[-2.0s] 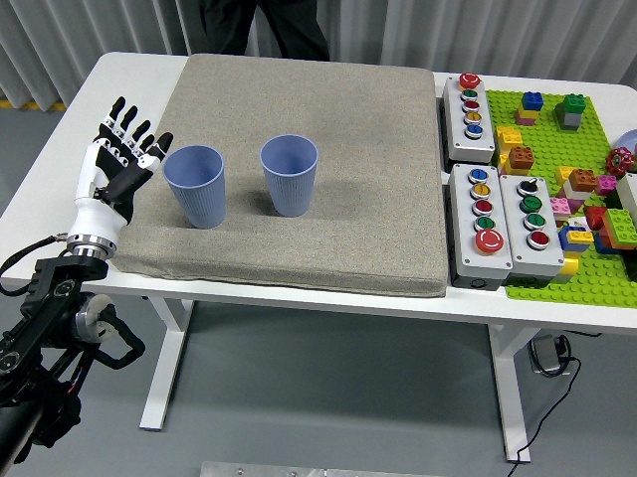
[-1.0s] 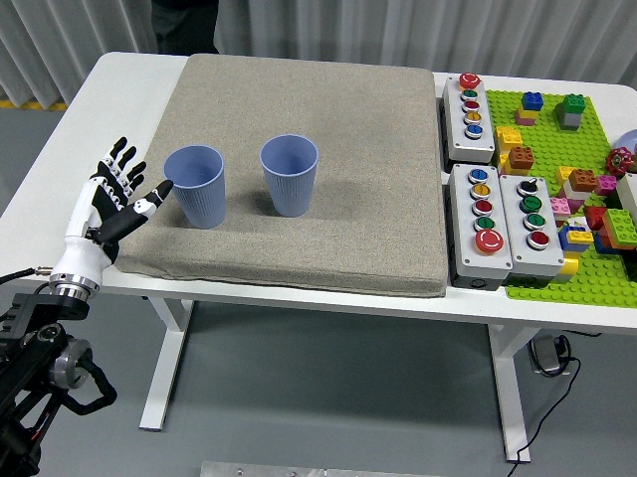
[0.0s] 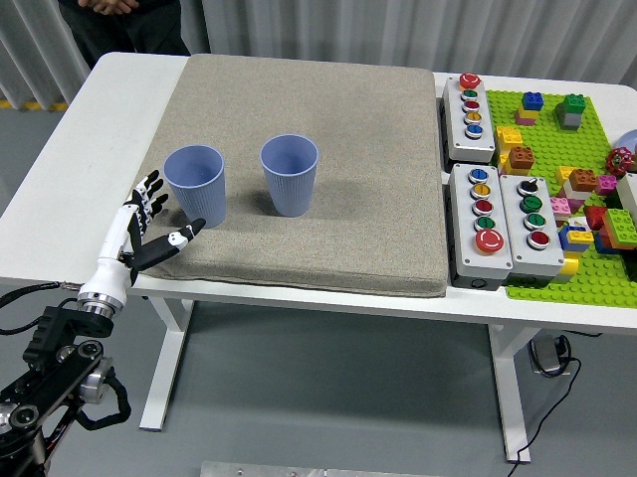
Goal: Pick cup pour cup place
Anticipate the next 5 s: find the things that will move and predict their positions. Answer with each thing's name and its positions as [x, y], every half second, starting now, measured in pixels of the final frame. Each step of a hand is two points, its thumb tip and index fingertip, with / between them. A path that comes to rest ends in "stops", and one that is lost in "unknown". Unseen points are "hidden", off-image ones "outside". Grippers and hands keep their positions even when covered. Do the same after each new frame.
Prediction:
blue ribbed cup: [197, 185] [197, 185] [197, 185] [197, 185] [197, 185] [199, 184] [194, 184] [191, 186] [186, 179] [191, 129] [223, 117]
white and black robot hand: [203, 221]/[157, 172] [212, 210]/[169, 165] [218, 204]/[174, 164] [226, 196]/[178, 158] [229, 189]/[184, 148] [232, 188]/[191, 155] [226, 185]/[187, 159] [221, 181]/[184, 161] [218, 175]/[178, 151] [225, 140]/[182, 101] [255, 146]/[227, 87]
human hand on the left: [108, 2]/[119, 10] outside outside outside outside [418, 28]/[426, 37] [447, 9]/[446, 20] [440, 5]/[444, 13] outside outside outside
human hand on the right: [98, 2]/[95, 10] outside outside outside outside [390, 32]/[382, 39] [430, 47]/[420, 50] [413, 30]/[410, 41] [400, 4]/[409, 14] outside outside

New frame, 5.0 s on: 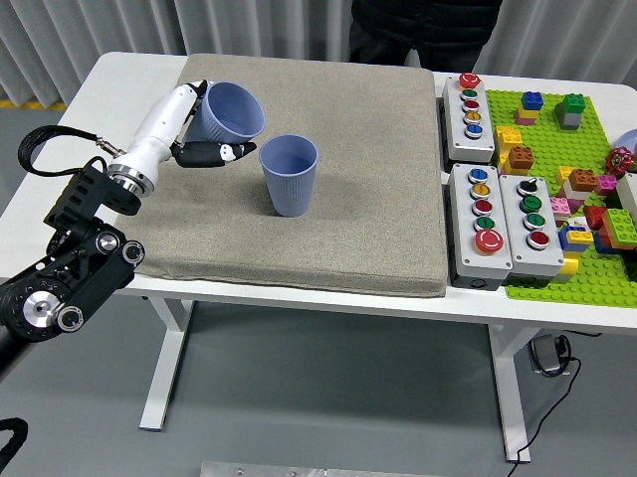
blue ribbed cup: [223, 117] [236, 114] [251, 117] [253, 117] [258, 117] [255, 118] [261, 115] [262, 116] [265, 119] [258, 107] [236, 87]
white and black robot hand: [255, 146]/[227, 87] [263, 148]/[247, 83] [274, 153]/[266, 84] [272, 154]/[270, 85] [274, 152]/[279, 86] [268, 153]/[276, 87] [272, 150]/[284, 84] [270, 151]/[286, 86] [273, 153]/[289, 89] [271, 141]/[278, 75] [265, 117]/[239, 52]

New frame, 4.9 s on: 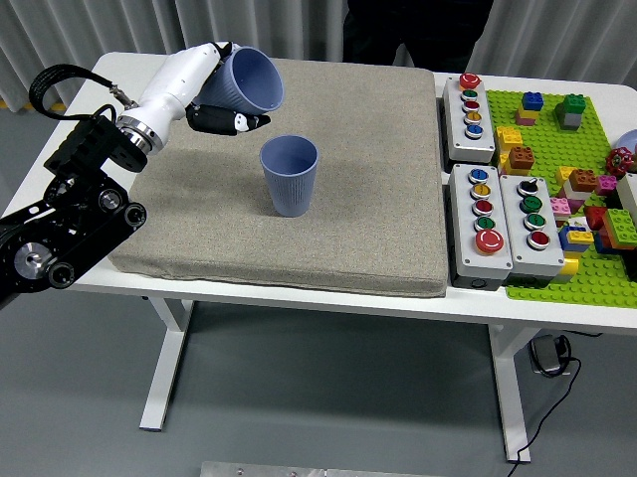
blue ribbed cup: [240, 84] [218, 96] [206, 105] [177, 129] [181, 162] [185, 178] [189, 181] [192, 183] [192, 185] stops
white and black robot hand: [269, 119]/[246, 51] [251, 109]/[212, 58] [242, 112]/[196, 68] [212, 129]/[163, 97] [215, 159]/[169, 134] [218, 175]/[173, 152] [222, 177]/[177, 154] [224, 175]/[178, 152] [223, 179]/[176, 155] [222, 187]/[173, 158] [228, 200]/[173, 162]

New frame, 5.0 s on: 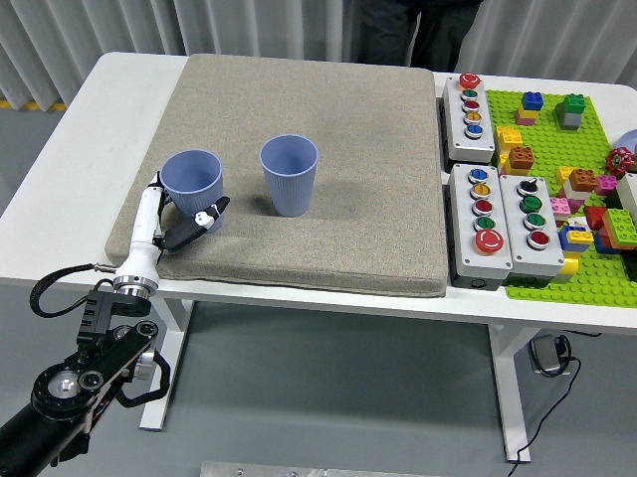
white and black robot hand: [228, 200]/[173, 162] [208, 198]/[155, 149] [205, 189]/[153, 133] [157, 141]/[120, 115] [93, 114]/[108, 118] [89, 120]/[115, 123] [93, 119]/[118, 123] [94, 118]/[119, 121] [91, 114]/[119, 117] [94, 113]/[121, 116] [98, 119]/[125, 121]

